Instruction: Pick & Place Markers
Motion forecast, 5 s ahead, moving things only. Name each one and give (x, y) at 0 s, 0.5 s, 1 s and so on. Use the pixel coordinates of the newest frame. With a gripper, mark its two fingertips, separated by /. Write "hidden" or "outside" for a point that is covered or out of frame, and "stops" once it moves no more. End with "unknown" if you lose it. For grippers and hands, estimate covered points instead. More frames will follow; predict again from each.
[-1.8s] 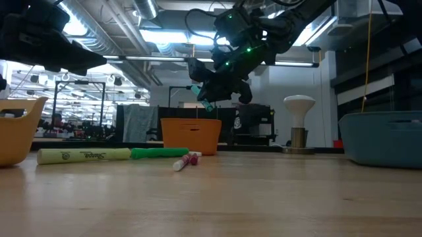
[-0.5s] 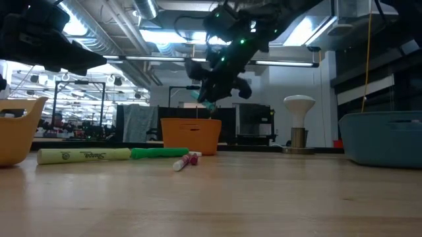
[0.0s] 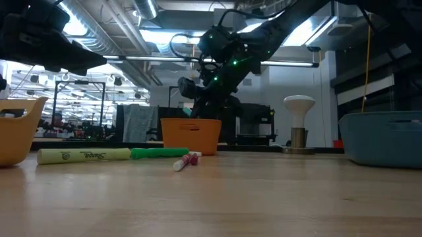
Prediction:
pink Expo marker: (183, 162) (183, 162) (183, 162) (183, 162) (183, 162) (183, 162) (183, 162) (183, 162) (182, 163) (175, 163) (165, 163)
robot's right gripper: (192, 118)/(197, 119) (181, 110)/(192, 115) (159, 73)/(170, 84) (128, 31)/(133, 46) (149, 89)/(166, 94) (188, 109)/(204, 114) (188, 115)/(201, 118) (188, 149)/(200, 150) (192, 165)/(203, 164) (200, 169)/(206, 168) (190, 173)/(194, 173)

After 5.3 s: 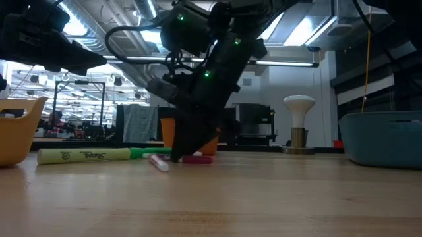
dark magenta marker: (178, 158) (165, 158) (131, 122) (97, 87) (67, 41) (18, 28) hidden hidden hidden hidden hidden
pink Expo marker: (158, 163) (134, 163) (125, 164) (116, 164) stops
yellow Sharpie highlighter: (84, 155) (73, 156) (65, 157) (56, 157) (53, 157) stops
yellow plastic basket: (16, 132) (13, 132) (10, 131) (7, 129) stops
robot's right gripper: (175, 169)/(178, 170) (158, 163)/(162, 164) (127, 139)/(130, 141) (96, 98)/(100, 101) (65, 42)/(69, 46) outside outside outside outside outside outside/(6, 51)

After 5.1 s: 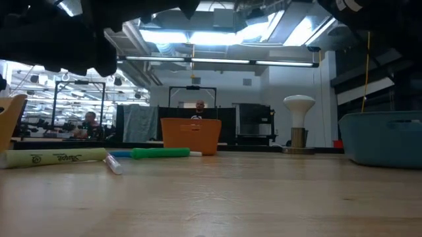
pink Expo marker: (113, 164) (113, 164) (114, 164) (158, 160) (171, 159) (169, 160) (160, 161) (148, 161) (143, 161) (137, 158) (137, 145)
robot's right gripper: outside (71, 106)/(94, 118) (97, 143)/(118, 145) (142, 165)/(159, 159) (157, 171)/(171, 164) (157, 176)/(164, 172) (147, 175)/(152, 173) (134, 171)/(138, 170) (132, 169)/(135, 169) (124, 156)/(127, 155) (121, 154)/(123, 152)

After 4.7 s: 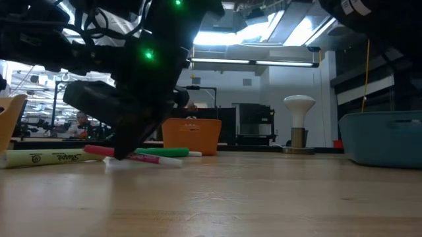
pink Expo marker: (133, 156) (140, 138) (147, 128) (146, 142) (100, 171) (23, 218) hidden hidden (30, 203) (48, 185) (79, 173)
robot's right gripper: (121, 155)/(123, 153) (125, 148)/(126, 147) (143, 134)/(145, 133) (138, 153)/(139, 151) (117, 156)/(117, 156) (146, 107)/(147, 107) (139, 96)/(140, 97) (131, 90)/(132, 91) (100, 46)/(115, 74) (101, 48)/(117, 76) (103, 53)/(120, 79)

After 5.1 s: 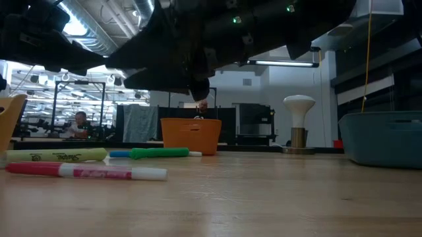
pink Expo marker: (86, 171) (112, 166) (131, 163) (136, 162) (134, 162) (85, 168) (30, 197) hidden hidden hidden hidden
robot's left gripper: (106, 61)/(103, 60) (106, 61)/(103, 60) (106, 61)/(103, 60) (106, 61)/(103, 60) (106, 61)/(103, 60) (106, 61)/(103, 60) (106, 61)/(103, 60) (106, 61)/(103, 60) (106, 61)/(103, 60) (106, 61)/(103, 60) (100, 57)/(95, 55)
robot's right gripper: (107, 62)/(125, 82) (68, 108)/(94, 113) (121, 162)/(140, 156) (132, 166)/(143, 165) (132, 166)/(135, 166) (113, 153)/(113, 153) (106, 121)/(108, 122) (99, 74)/(106, 82) (104, 67)/(118, 92) (113, 75)/(124, 92) (116, 81)/(126, 94)

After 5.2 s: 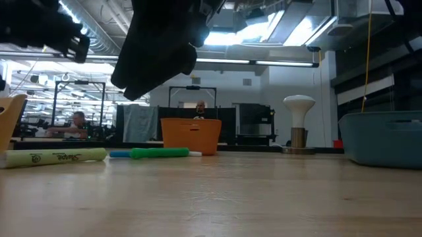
pink Expo marker: hidden hidden hidden hidden hidden hidden hidden (61, 211) (133, 217) (194, 222) (216, 223)
robot's left gripper: (81, 29)/(73, 24) outside outside outside outside outside outside outside outside outside outside
robot's right gripper: (116, 84)/(127, 96) (117, 87)/(133, 101) (208, 107)/(209, 107) (258, 129)/(257, 127) (265, 119)/(267, 123) (242, 106)/(248, 114) (242, 106)/(249, 114) (242, 106)/(250, 114) (242, 105)/(250, 114) (214, 53)/(212, 77) outside/(204, 0)

